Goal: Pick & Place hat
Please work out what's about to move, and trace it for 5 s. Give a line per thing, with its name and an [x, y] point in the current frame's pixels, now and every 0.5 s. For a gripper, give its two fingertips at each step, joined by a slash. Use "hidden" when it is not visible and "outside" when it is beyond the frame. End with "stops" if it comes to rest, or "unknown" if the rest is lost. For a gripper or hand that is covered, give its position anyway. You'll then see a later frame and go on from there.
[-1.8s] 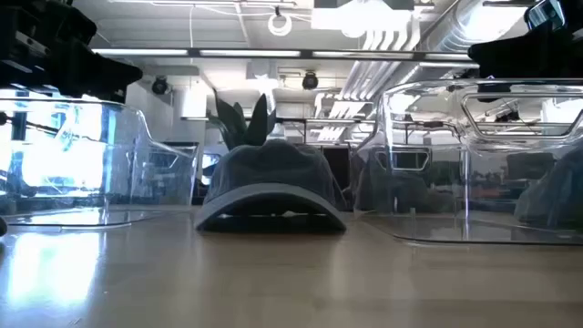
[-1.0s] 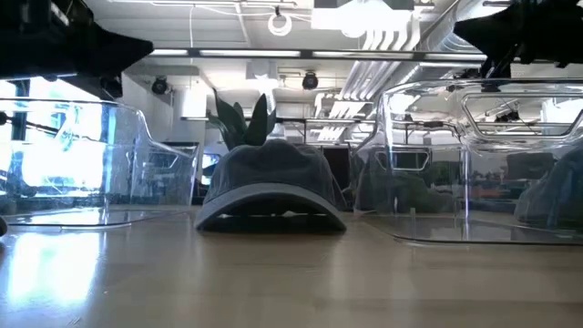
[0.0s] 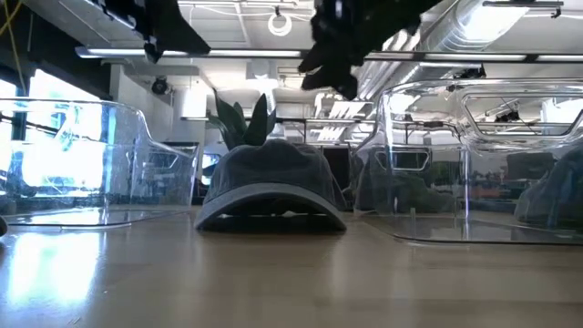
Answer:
dark grey baseball cap: [271, 186] [274, 186] [271, 184] [266, 178] [277, 137] [284, 110] [283, 107] [273, 81] [247, 41] [237, 16] [271, 0]
robot's left gripper: [210, 54]/[210, 54] [181, 81]/[182, 72] [188, 93]/[191, 76] [209, 84]/[213, 67] [253, 56]/[255, 35] [273, 34]/[272, 14] [279, 56]/[271, 36] [257, 3]/outside outside outside outside
robot's right gripper: [297, 86]/[300, 102] [287, 146]/[291, 163] [288, 156]/[288, 176] [284, 141]/[284, 143] [274, 50]/[274, 51] [281, 40]/[281, 41] [283, 37]/[283, 37] [298, 11]/[298, 11] outside outside/[278, 21] outside

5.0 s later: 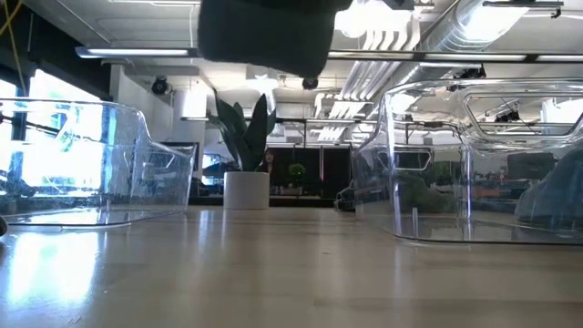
dark grey baseball cap: [271, 0] [288, 2] hidden hidden hidden hidden hidden hidden [369, 5] [413, 43] [430, 88]
robot's right gripper: outside outside outside outside outside outside outside outside outside [488, 2]/[487, 4] [505, 54]/[504, 54]

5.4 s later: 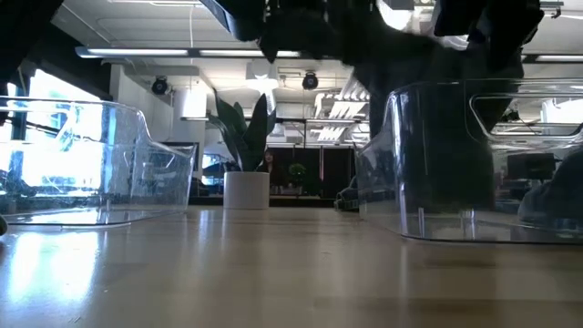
dark grey baseball cap: [437, 123] [427, 132] [429, 119] [431, 106] [431, 113] [442, 96] [431, 125] [429, 137] [430, 141] [434, 141] [439, 141]
robot's left gripper: [428, 51]/[428, 50] [418, 78]/[417, 68] [403, 60]/[398, 52] [401, 47]/[401, 46] [401, 32]/[400, 32] [403, 48]/[400, 42] [370, 54]/[360, 32] [369, 44]/[362, 23] [394, 76]/[389, 59] [394, 21]/outside [404, 76]/[394, 47]
robot's right gripper: [494, 87]/[493, 88] [481, 95]/[478, 101] [475, 34]/[457, 67] outside/[467, 20] [452, 23]/[430, 61] [447, 14]/[445, 17] [426, 62]/[423, 65] [421, 81]/[414, 88] [468, 71]/[446, 109] [489, 37]/[473, 67] [482, 43]/[469, 64]

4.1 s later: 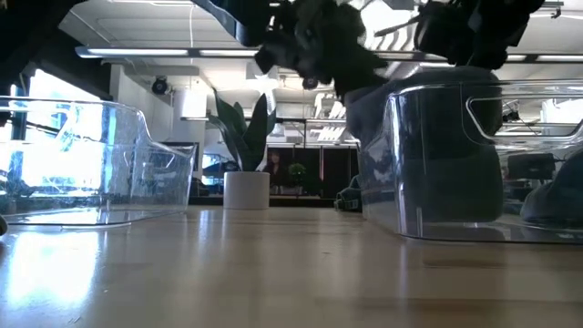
dark grey baseball cap: [430, 141] [435, 141] [440, 141] [445, 141] [443, 142] [444, 142] [447, 130] [455, 110] [471, 88] [472, 85] [455, 106]
robot's left gripper: [393, 77]/[386, 57] [396, 24]/outside [401, 80]/[389, 47] [388, 48]/[375, 20] [366, 41]/[359, 20] [372, 73]/[366, 50] [382, 88]/[376, 62] [392, 57]/[383, 33] [407, 71]/[396, 39] [431, 65]/[409, 16] [405, 55]/[391, 19]
robot's right gripper: [478, 66]/[455, 107] [487, 41]/[472, 67] [481, 42]/[468, 64] [454, 92]/[443, 107] [408, 86]/[407, 87] [427, 67]/[421, 87] [470, 58]/[458, 94] [452, 26]/[447, 31] [468, 9]/[467, 10] outside [463, 58]/[460, 59]

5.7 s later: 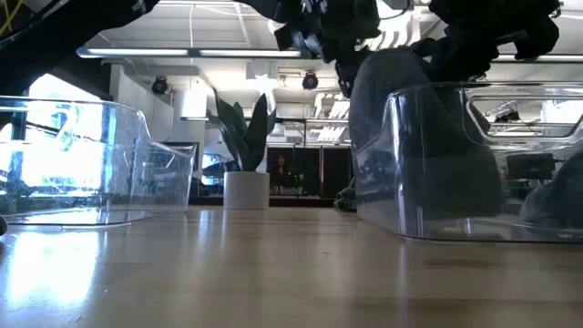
dark grey baseball cap: [424, 138] [420, 145] [420, 145] [423, 145] [430, 146] [429, 147] [411, 147] [406, 147] [408, 144] [421, 139] [431, 143]
clear plastic bin: [479, 163] [479, 163] [479, 163] [479, 164] [478, 166] [476, 167] [464, 166] stops
robot's left gripper: [383, 59]/[377, 35] [375, 70]/[372, 48] [327, 93]/[329, 76] [317, 96]/[319, 81] [316, 99]/[320, 85] [317, 99]/[322, 85] [323, 97]/[328, 83] [337, 85]/[335, 69] [342, 82]/[340, 66] [374, 30]/[366, 7] [388, 52]/[387, 39]
robot's right gripper: [425, 103]/[423, 103] [419, 110]/[411, 111] [489, 107]/[486, 122] [453, 152]/[453, 153] [484, 142]/[484, 142] [495, 155]/[495, 155] [444, 153]/[444, 153] [433, 96]/[431, 105] [412, 95]/[396, 125] [434, 34]/[433, 36] [427, 50]/[424, 58]

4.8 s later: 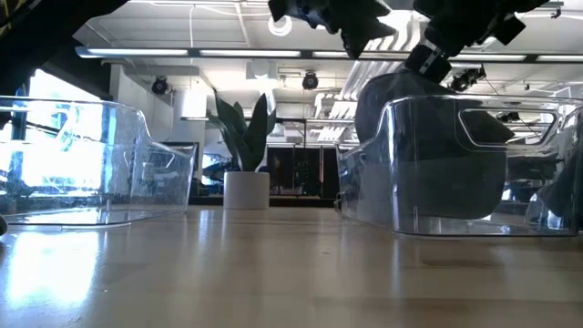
dark grey baseball cap: [431, 143] [431, 143] [445, 134] [469, 100] [475, 80] [445, 104] [418, 128] [410, 145] stops
robot's left gripper: [394, 30]/[388, 13] [383, 49]/[380, 35] [394, 29]/[390, 11] [422, 10]/outside [423, 39]/outside [399, 20]/outside [369, 51]/[368, 49] [359, 88]/[359, 87] [346, 101]/[345, 93] [308, 81]/[310, 70] outside
robot's right gripper: [430, 36]/[428, 39] [434, 94]/[427, 117] [446, 74]/[443, 79] [478, 8]/[474, 11] outside [485, 20]/[482, 22] [435, 64]/[434, 65] [414, 102]/[413, 102] [423, 89]/[416, 100] [433, 81]/[439, 102] [412, 6]/[404, 34]

